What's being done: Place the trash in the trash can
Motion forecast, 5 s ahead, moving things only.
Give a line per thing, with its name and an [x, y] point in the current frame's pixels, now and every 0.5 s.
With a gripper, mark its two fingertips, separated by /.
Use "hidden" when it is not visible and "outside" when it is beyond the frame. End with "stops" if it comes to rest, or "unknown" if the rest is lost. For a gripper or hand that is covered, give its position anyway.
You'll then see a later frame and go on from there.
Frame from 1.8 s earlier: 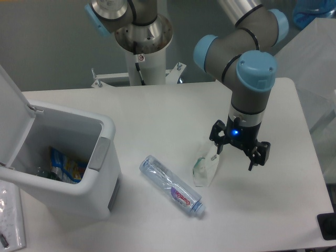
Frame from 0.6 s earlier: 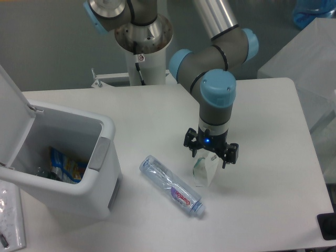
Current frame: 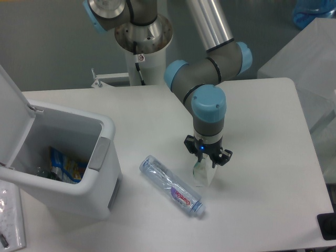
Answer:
white plastic wrapper: [205, 169] [206, 172] [210, 181] [194, 187] [147, 174] [91, 152] hidden hidden hidden hidden hidden
gripper: [208, 163]/[208, 163] [209, 164]/[209, 164] [213, 170]/[213, 170] [208, 171]/[208, 171] [154, 158]/[154, 158] [99, 124]/[99, 124] [65, 125]/[59, 122] [86, 138]/[47, 117] [184, 173]/[147, 163] [218, 192]/[187, 195] [223, 202]/[196, 214]

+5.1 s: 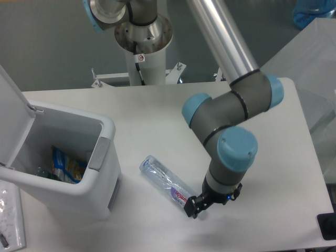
clear plastic water bottle: [172, 186] [172, 186] [172, 186] [172, 186] [172, 185] [170, 187] [174, 203] [176, 235] [155, 230] [120, 194] [85, 157]
gripper: [223, 203]/[196, 215] [221, 206]/[196, 220] [215, 206]/[192, 219] [209, 208]/[195, 216] [208, 209]/[196, 215] [205, 211]/[196, 216] [209, 215]/[199, 220] [202, 215]/[190, 217] [181, 209]/[172, 210] [151, 177]/[141, 177] [112, 128]/[102, 125]

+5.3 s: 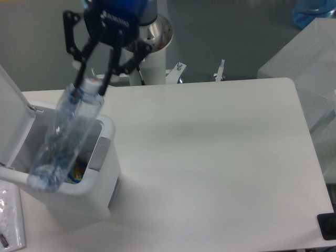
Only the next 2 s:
clear plastic water bottle: [65, 137] [63, 114] [77, 146] [81, 156] [80, 156]
gripper: [96, 92]/[85, 88] [83, 69]/[73, 65] [97, 93]/[78, 86] [116, 105]/[73, 89] [200, 135]/[162, 125]

